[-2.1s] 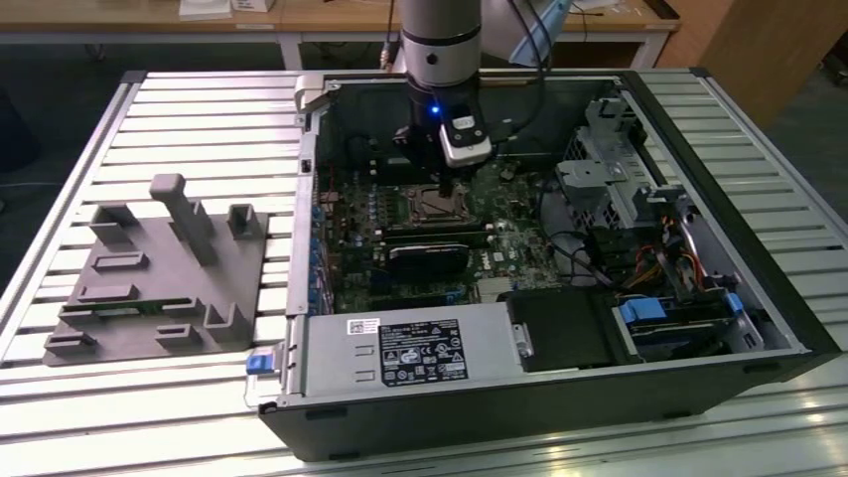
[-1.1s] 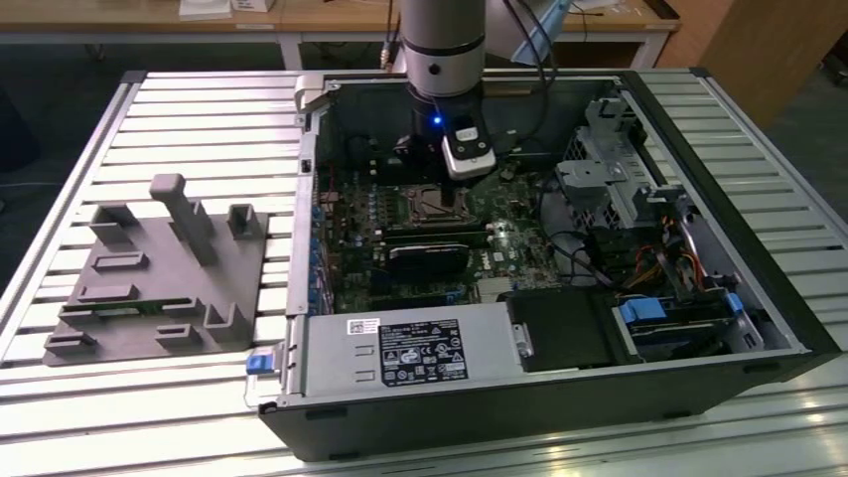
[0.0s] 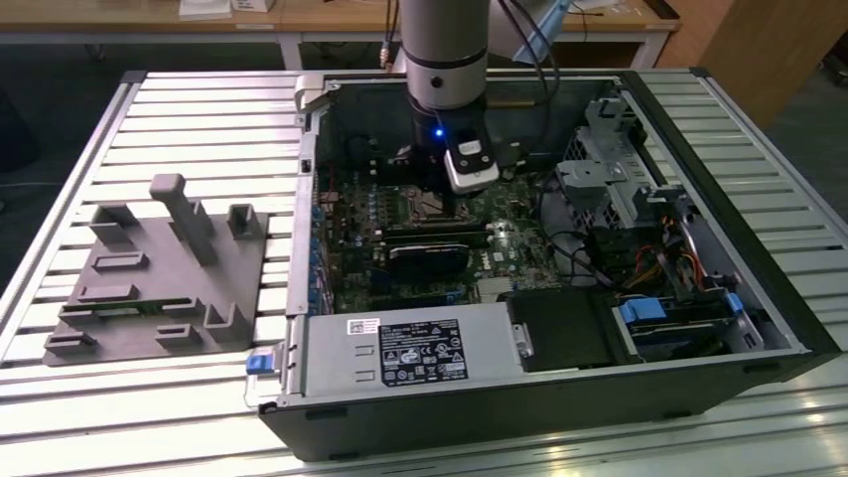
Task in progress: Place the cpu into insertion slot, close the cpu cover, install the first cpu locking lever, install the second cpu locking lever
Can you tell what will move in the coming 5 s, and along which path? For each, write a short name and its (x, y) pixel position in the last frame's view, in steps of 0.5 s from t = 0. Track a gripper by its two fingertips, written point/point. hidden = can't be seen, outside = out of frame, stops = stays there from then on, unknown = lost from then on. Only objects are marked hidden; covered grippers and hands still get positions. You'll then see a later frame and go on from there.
metal CPU locking lever: (448, 207) (448, 207) (447, 207) (447, 208) (444, 210) (442, 211) (440, 213) (438, 215) stops
gripper: (451, 221)/(450, 221) (450, 221)/(449, 221) (449, 221)/(448, 221) (445, 223)/(445, 223) (439, 226)/(438, 226) (434, 228)/(434, 228) (431, 229)/(431, 229) (426, 227)/(426, 227) (423, 228)/(422, 228) stops

